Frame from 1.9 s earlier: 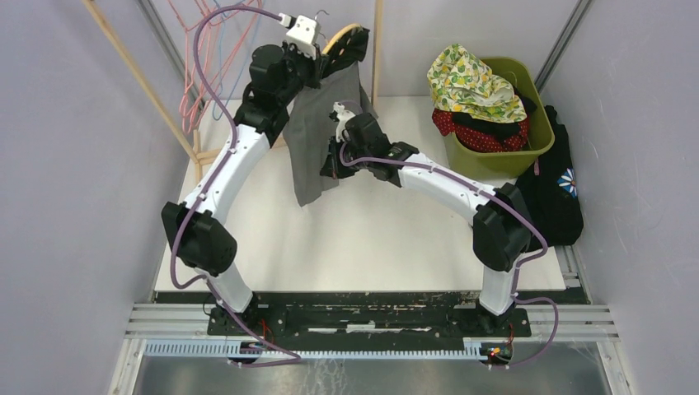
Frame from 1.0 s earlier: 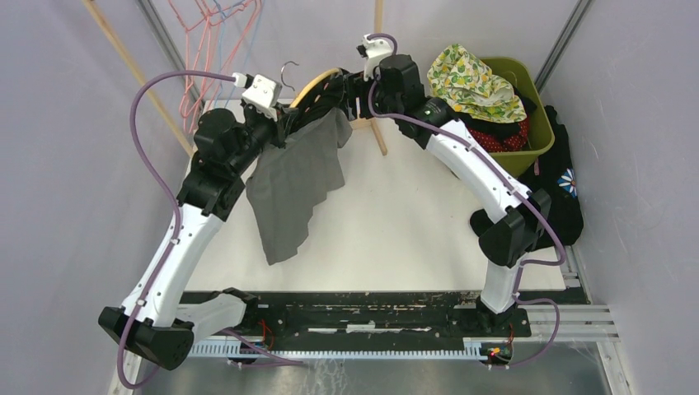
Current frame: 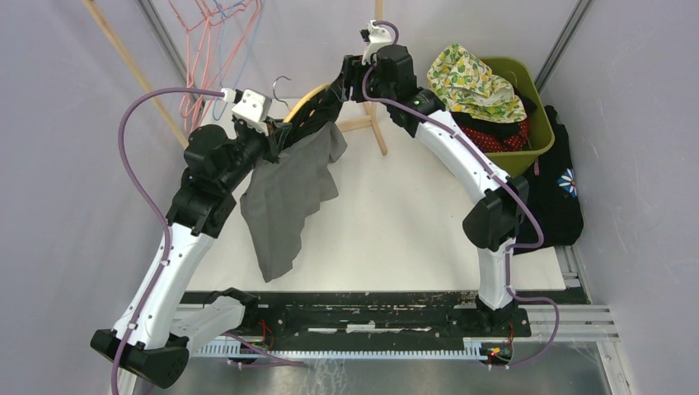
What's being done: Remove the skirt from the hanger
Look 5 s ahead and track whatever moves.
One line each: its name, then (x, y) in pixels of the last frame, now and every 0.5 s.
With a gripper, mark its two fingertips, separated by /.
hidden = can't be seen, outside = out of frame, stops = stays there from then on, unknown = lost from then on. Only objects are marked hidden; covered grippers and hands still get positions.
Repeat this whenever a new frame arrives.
grey skirt with black lining: (289, 179) (289, 181) (291, 179) (288, 172) (284, 162) (284, 167) (290, 149) (291, 140) (291, 177) stops
yellow hanger with metal hook: (291, 115) (293, 116) (298, 114) (297, 107) (280, 100) (283, 100) (292, 87) (280, 83) (291, 112) stops
robot's left gripper: (288, 122)/(289, 122) (288, 122)/(289, 122) (298, 114)/(299, 115) (298, 103)/(299, 103) (269, 104)/(270, 105) (278, 101)/(279, 101) (292, 79)/(293, 79) (275, 89)/(276, 89) (288, 119)/(289, 120) stops
robot's right gripper: (332, 86)/(348, 83) (325, 96)/(339, 95) (334, 106)/(334, 106) (340, 101)/(340, 101) (348, 69)/(348, 69) (343, 104)/(343, 104) (330, 136)/(344, 134) (349, 84)/(370, 81) (354, 64)/(374, 62) (348, 79)/(365, 78) (351, 84)/(367, 83)

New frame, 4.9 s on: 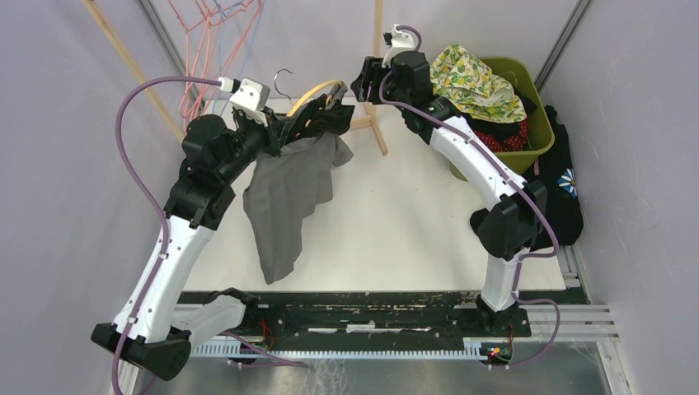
grey skirt with black lining: (293, 177) (294, 176) (290, 175) (289, 172) (291, 166) (299, 165) (319, 158) (394, 99) (508, 64) (555, 88) (514, 111)
yellow hanger with metal hook: (294, 111) (295, 110) (293, 111) (292, 111) (292, 109) (290, 93) (293, 81) (301, 91) (301, 101) (301, 106) (301, 109)
robot's left gripper: (292, 116)/(293, 117) (292, 115)/(293, 115) (291, 116)/(292, 117) (290, 117)/(291, 118) (291, 119)/(292, 119) (288, 135)/(289, 136) (304, 93)/(305, 93) (315, 102)/(315, 103) (297, 133)/(298, 134) stops
robot's right gripper: (351, 86)/(368, 85) (340, 90)/(355, 89) (335, 89)/(347, 89) (338, 86)/(338, 86) (339, 74)/(339, 74) (342, 82)/(342, 82) (349, 123)/(349, 123) (378, 66)/(378, 66) outside outside outside

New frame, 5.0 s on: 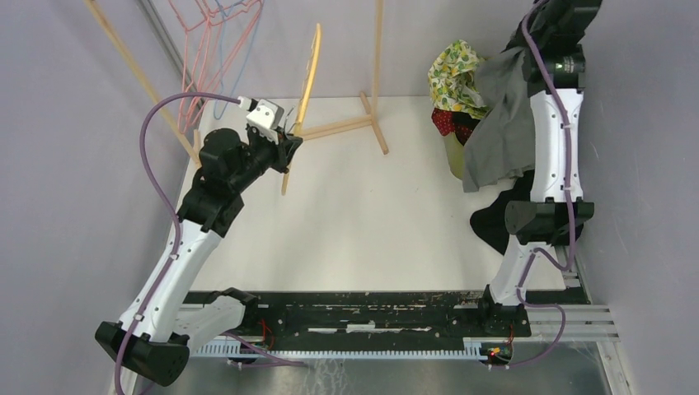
grey skirt with black lining: (513, 111) (529, 99) (511, 103) (492, 108) stops
yellow hanger with metal hook: (301, 109) (297, 107) (299, 106) (299, 92) (293, 62) (289, 45) (285, 30) (280, 17) (282, 14) (275, 16) (262, 22)
robot's left gripper: (299, 138)/(300, 138) (296, 135)/(297, 135) (297, 129)/(298, 130) (303, 124)/(304, 125) (300, 82)/(301, 82) (302, 63)/(303, 63) (282, 34)/(283, 34) (278, 16)/(279, 15) (282, 7)/(283, 7) (275, 10)/(275, 9) (258, 9)/(258, 9)
robot's right gripper: outside outside outside (497, 93)/(497, 93) (503, 102)/(527, 109) (512, 44)/(541, 53) (472, 51)/(500, 55) (465, 51)/(491, 54) (467, 48)/(494, 51) stops

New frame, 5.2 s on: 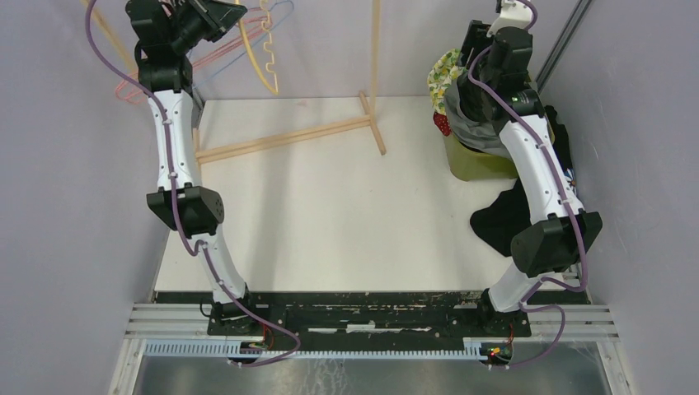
yellow hanger with metal hook: (257, 24) (251, 30) (247, 32) (248, 29) (247, 30) (245, 31) (244, 33) (238, 33) (230, 38) (221, 43) (213, 48)
robot's left gripper: (243, 10)/(243, 9) (240, 22)/(240, 21) (239, 21)/(240, 21) (241, 19)/(242, 19) (239, 19)/(240, 18) (237, 17)/(238, 16) (238, 23)/(239, 22) (232, 24)/(233, 23) (223, 31)/(231, 27) (217, 34)/(230, 27) (191, 25)/(216, 18)
robot's right gripper: (465, 43)/(491, 46) (453, 42)/(477, 44) stops

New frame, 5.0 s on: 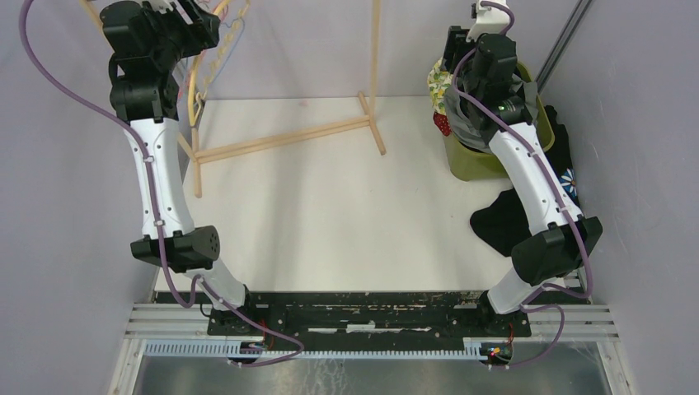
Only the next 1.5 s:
robot's left gripper: (190, 26)/(216, 19) (238, 58)/(260, 57) (278, 120)/(306, 124) (280, 136)/(309, 139)
robot's right gripper: (448, 44)/(473, 44) (436, 55)/(465, 51) (432, 94)/(466, 87) (442, 128)/(475, 133)

